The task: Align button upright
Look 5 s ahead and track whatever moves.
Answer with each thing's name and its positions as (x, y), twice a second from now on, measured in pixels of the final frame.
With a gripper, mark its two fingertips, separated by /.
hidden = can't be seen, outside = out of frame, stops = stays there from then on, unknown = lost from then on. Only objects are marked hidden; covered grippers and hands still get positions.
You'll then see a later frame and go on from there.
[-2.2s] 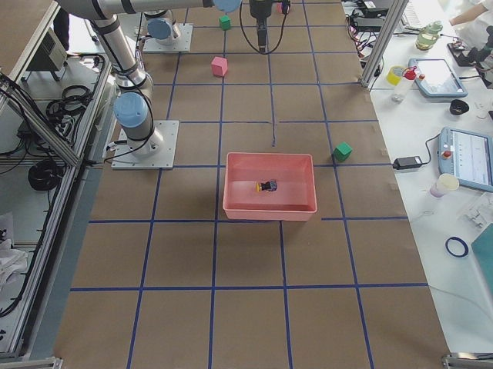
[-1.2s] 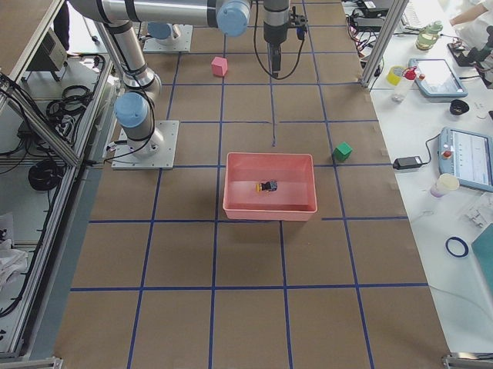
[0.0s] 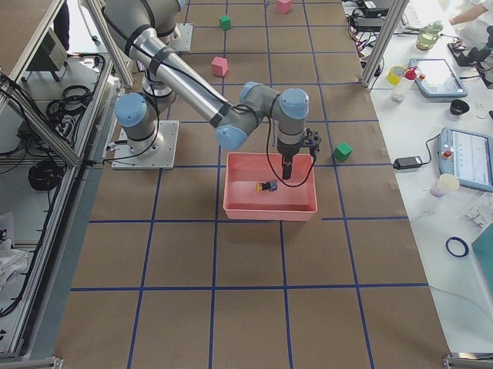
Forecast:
yellow-capped black push button: (267, 186) (267, 186) (267, 186) (267, 186) (267, 186) (267, 186) (267, 186) (267, 185) (267, 184) (269, 177) (276, 164)
robot's right gripper: (280, 167)/(278, 187) (277, 172)/(275, 191) (277, 172)/(274, 191) (277, 172)/(274, 191) (274, 173)/(274, 192) (273, 173)/(274, 193) (272, 173)/(274, 192) (271, 174)/(272, 193) (270, 176)/(272, 191) (269, 179)/(270, 188) (274, 175)/(275, 184)

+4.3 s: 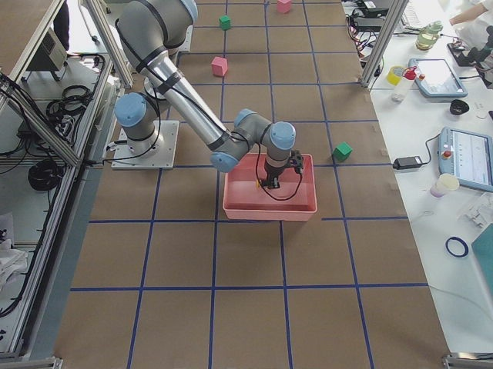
yellow-capped black push button: (267, 184) (273, 170) (279, 156) (282, 134) (283, 106) (283, 77) (280, 72) (276, 75) (272, 78) stops
robot's right gripper: (269, 180)/(271, 188) (270, 179)/(272, 187) (280, 164)/(283, 172) (290, 126)/(292, 134) (289, 80)/(290, 87) (288, 66)/(288, 73) (284, 69)/(285, 75) (279, 73)/(280, 79) (274, 77)/(275, 83) (273, 77)/(274, 83) (273, 68)/(276, 81)

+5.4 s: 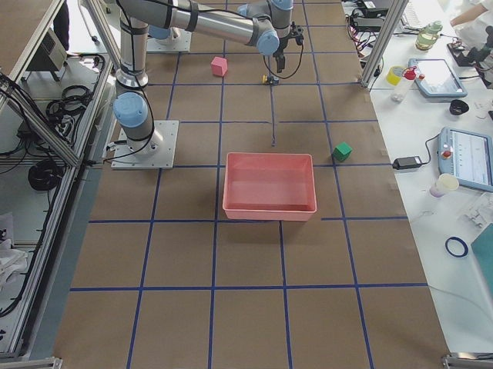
robot's left gripper: outside outside outside outside/(248, 7) (240, 9)/(240, 18) (242, 25)/(240, 34) (248, 36)/(247, 45) (258, 46)/(257, 55) (266, 57)/(266, 66) (269, 64)/(269, 73) (269, 68)/(269, 77)
robot's right gripper: (275, 58)/(279, 73) (271, 52)/(275, 67) (266, 36)/(267, 52) (265, 32)/(266, 47) (271, 36)/(271, 51) (271, 40)/(271, 55) (270, 43)/(270, 58) (270, 43)/(269, 58) (269, 38)/(269, 54) stops

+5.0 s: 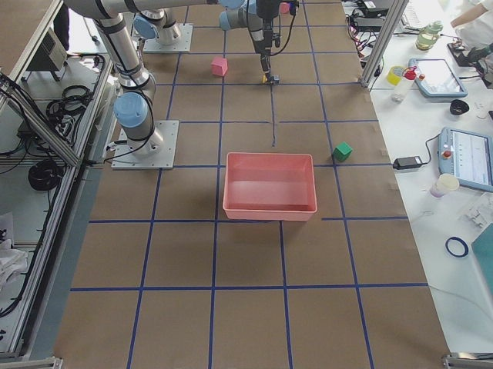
yellow-capped black push button: (271, 79) (271, 79) (271, 79) (271, 78) (272, 75) (269, 69) (266, 69) (261, 70) (258, 71) (256, 72) (255, 74)
robot's left gripper: (270, 68)/(269, 76) (269, 71)/(268, 80) (269, 73)/(269, 80) (269, 77)/(268, 81) (269, 75)/(269, 78) (267, 69)/(268, 72) (261, 70)/(265, 72) (256, 71)/(262, 72) (253, 71)/(259, 72) stops

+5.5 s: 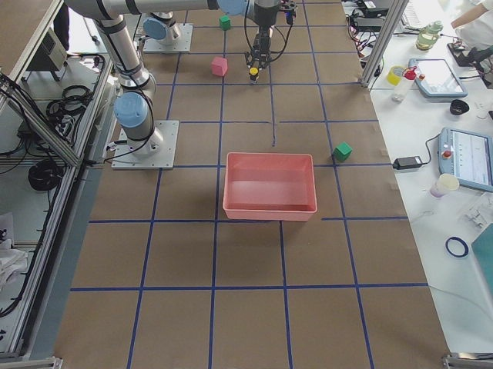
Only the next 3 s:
robot's left gripper: (251, 74)/(257, 75) (249, 71)/(261, 74) (251, 65)/(268, 68) (262, 52)/(279, 53) (272, 23)/(285, 26) outside outside

